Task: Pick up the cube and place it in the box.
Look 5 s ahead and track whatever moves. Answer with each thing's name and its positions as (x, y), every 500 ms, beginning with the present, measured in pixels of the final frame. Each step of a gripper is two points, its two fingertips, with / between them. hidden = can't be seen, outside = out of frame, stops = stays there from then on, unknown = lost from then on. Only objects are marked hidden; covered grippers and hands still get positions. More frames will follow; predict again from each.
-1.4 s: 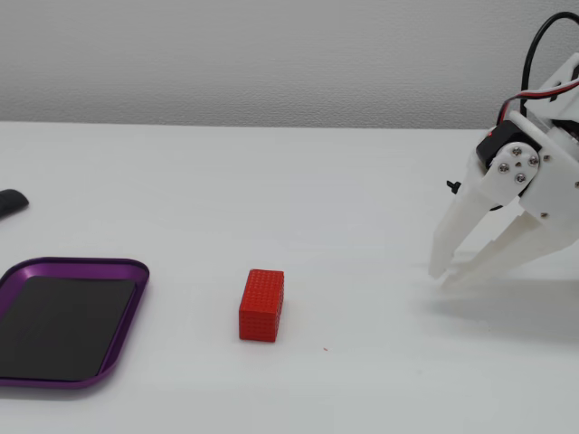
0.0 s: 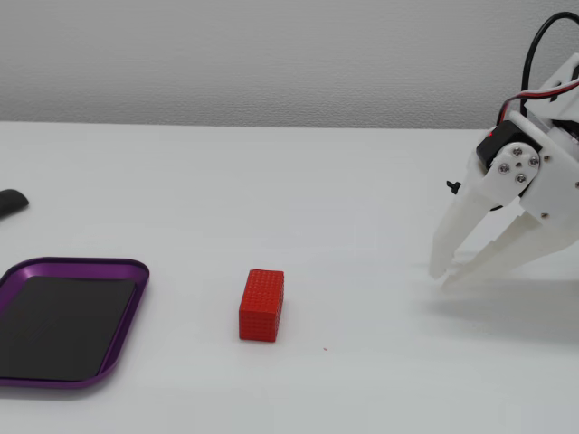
red block: (261, 305) (261, 305) (261, 305) (261, 305) (261, 305) (261, 305) (261, 305) (261, 305) (261, 305) (266, 304) (246, 277)
white robot gripper: (435, 277)/(443, 288) (435, 277)/(443, 288) (435, 277)/(443, 288) (403, 191)/(412, 208) (359, 153)/(390, 171) (307, 203)/(384, 219) (237, 255)/(328, 273) (215, 281)/(306, 299) (216, 287)/(297, 302) (228, 299)/(298, 311) (219, 281)/(267, 292)

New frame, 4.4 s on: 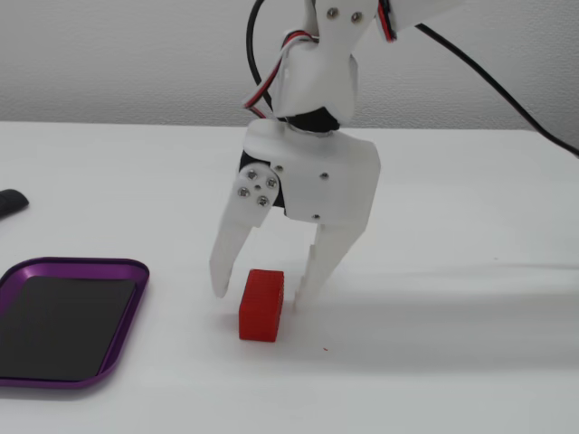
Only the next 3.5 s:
red block: (261, 305) (283, 303) (100, 173) (42, 232) (49, 310) stops
white robot gripper: (221, 297)/(296, 310) (257, 309)/(305, 316) (70, 170)/(115, 200) (11, 231)/(60, 259) (33, 246)/(97, 269) (61, 110)/(134, 144) outside (386, 134)/(440, 189)

